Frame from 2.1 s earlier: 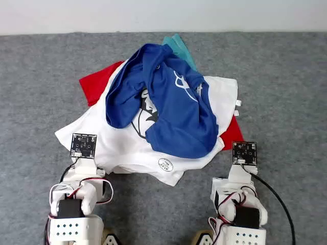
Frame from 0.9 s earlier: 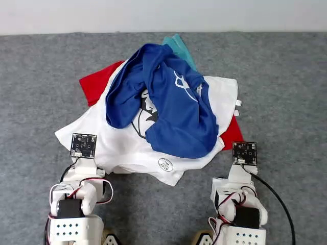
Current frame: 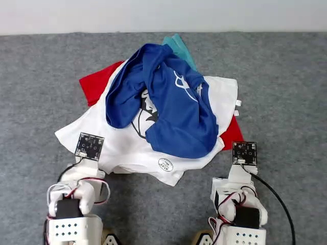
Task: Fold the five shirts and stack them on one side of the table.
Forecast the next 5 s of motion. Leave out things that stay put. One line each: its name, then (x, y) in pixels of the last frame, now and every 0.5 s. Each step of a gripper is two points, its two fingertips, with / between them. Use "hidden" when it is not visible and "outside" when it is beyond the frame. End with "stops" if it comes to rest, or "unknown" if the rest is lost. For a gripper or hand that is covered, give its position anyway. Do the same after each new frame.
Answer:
blue shirt: (165, 101) (165, 101) (165, 101) (165, 101) (162, 102) (130, 99) (98, 104) (66, 119) (35, 135) (32, 139) (32, 139)
white shirt: (151, 122) (151, 122) (151, 122) (151, 122) (149, 122) (129, 121) (99, 129) (57, 149) (15, 169) (9, 171) (9, 171)
red shirt: (161, 108) (161, 108) (161, 108) (161, 108) (161, 109) (156, 115) (138, 125) (104, 139) (71, 152) (66, 154) (66, 154)
left gripper: (89, 171)/(85, 171) (95, 150)/(86, 146) (137, 136)/(120, 124) (166, 148)/(147, 132) (162, 145)/(150, 134) (101, 118)/(94, 113) (58, 102)/(52, 102) (33, 101)/(28, 105) (8, 100)/(3, 107) (99, 103)/(66, 96) (154, 117)/(128, 101)

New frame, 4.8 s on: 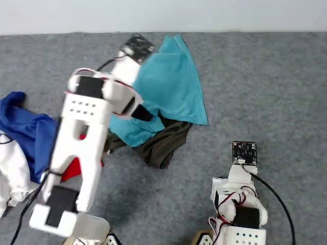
teal shirt: (153, 94) (153, 94) (131, 89) (54, 90) (40, 111) (32, 125) (34, 128) (33, 136) (34, 140) stops
left gripper: (152, 118)/(122, 100) (155, 115)/(136, 103) (104, 91)/(100, 89) (11, 77)/(6, 77) outside outside outside (30, 143)/(6, 138) outside outside outside
right gripper: (225, 179)/(238, 179) (225, 179)/(238, 179) (225, 179)/(238, 179) (225, 179)/(238, 179) (225, 179)/(238, 179) (225, 179)/(238, 179) (225, 179)/(238, 179) (222, 174)/(238, 176) (209, 163)/(231, 164) (201, 164)/(224, 164) (180, 156)/(197, 146)

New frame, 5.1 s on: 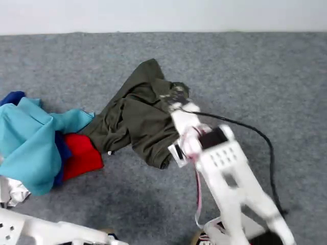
dark olive shirt: (145, 117) (145, 117) (145, 117) (148, 112) (175, 117) (181, 118) (181, 118) (181, 118) (181, 117) (172, 112) (167, 111)
left gripper: outside (7, 199)/(0, 199) (7, 198)/(0, 199) (14, 195)/(0, 194) (24, 187)/(0, 184) (33, 179)/(3, 174) (113, 159)/(88, 143) (132, 162)/(113, 148) (132, 155)/(124, 149) (96, 119)/(92, 116) (86, 111)/(82, 109)
right gripper: (176, 155)/(191, 143) (156, 164)/(168, 152) (156, 155)/(160, 151) (202, 132)/(206, 129) (260, 126)/(264, 125) (263, 121)/(267, 120) (259, 136)/(271, 125) (255, 156)/(269, 138) (252, 166)/(267, 145) (229, 155)/(243, 139) (211, 148)/(222, 136)

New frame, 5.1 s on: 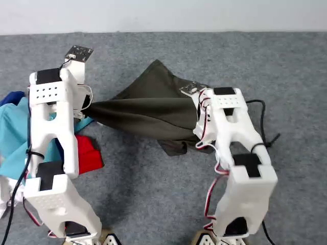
dark olive shirt: (167, 111) (162, 114) (158, 116) (157, 118) (161, 119) stops
left gripper: (86, 111)/(82, 109) (78, 108)/(74, 106) (71, 105)/(66, 103) (69, 106)/(64, 103) (77, 112)/(72, 110) (83, 117)/(79, 115) (83, 117)/(79, 115) (83, 117)/(79, 115) (83, 117)/(79, 115) (83, 117)/(79, 115) (81, 111)/(77, 109)
right gripper: (208, 147)/(218, 136) (212, 143)/(220, 134) (216, 138)/(222, 133) (216, 132)/(222, 127) (209, 123)/(219, 114) (203, 120)/(216, 108) (200, 141)/(213, 126) (195, 161)/(206, 143) (197, 158)/(207, 144) (198, 155)/(205, 146) (203, 145)/(207, 141)

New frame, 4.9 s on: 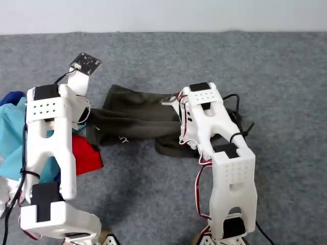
dark olive shirt: (163, 121) (158, 115) (170, 98) (180, 115) (185, 127) (186, 132) (184, 135) (183, 140) stops
left gripper: (83, 117)/(79, 115) (77, 94)/(72, 92) (81, 57)/(76, 55) (93, 89)/(88, 86) (98, 122)/(93, 118) (97, 154)/(92, 151) (107, 181)/(100, 165) (119, 195)/(114, 168) (142, 194)/(137, 170) (153, 196)/(148, 174) (157, 203)/(153, 181)
right gripper: (198, 153)/(202, 149) (215, 124)/(221, 120) (253, 94)/(259, 90) (264, 92)/(270, 88) (268, 92)/(274, 88) (265, 93)/(271, 89) stops

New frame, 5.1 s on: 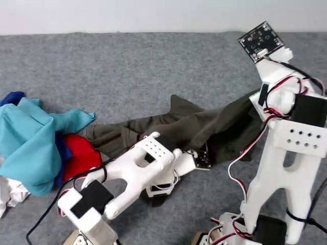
dark olive shirt: (183, 140) (183, 139) (184, 132) (184, 115) (182, 96) (173, 135) (174, 137) (178, 127) (179, 124) (178, 134) (177, 144)
left gripper: (157, 205)/(154, 184) (155, 190)/(153, 183) (137, 156)/(135, 151) (94, 95)/(91, 95) (40, 41)/(40, 52) (26, 58)/(26, 70) (52, 58)/(51, 65) (86, 49)/(83, 50) (106, 55)/(102, 52) (104, 84)/(100, 81) (102, 113)/(99, 109)
right gripper: (264, 95)/(269, 91) (264, 95)/(269, 91) (265, 91)/(271, 87) (278, 71)/(285, 68) (311, 42)/(317, 41) (314, 77)/(321, 77) (297, 71)/(304, 70) (278, 52)/(284, 50) (264, 55)/(269, 52) (257, 92)/(262, 89) (250, 130)/(255, 126)

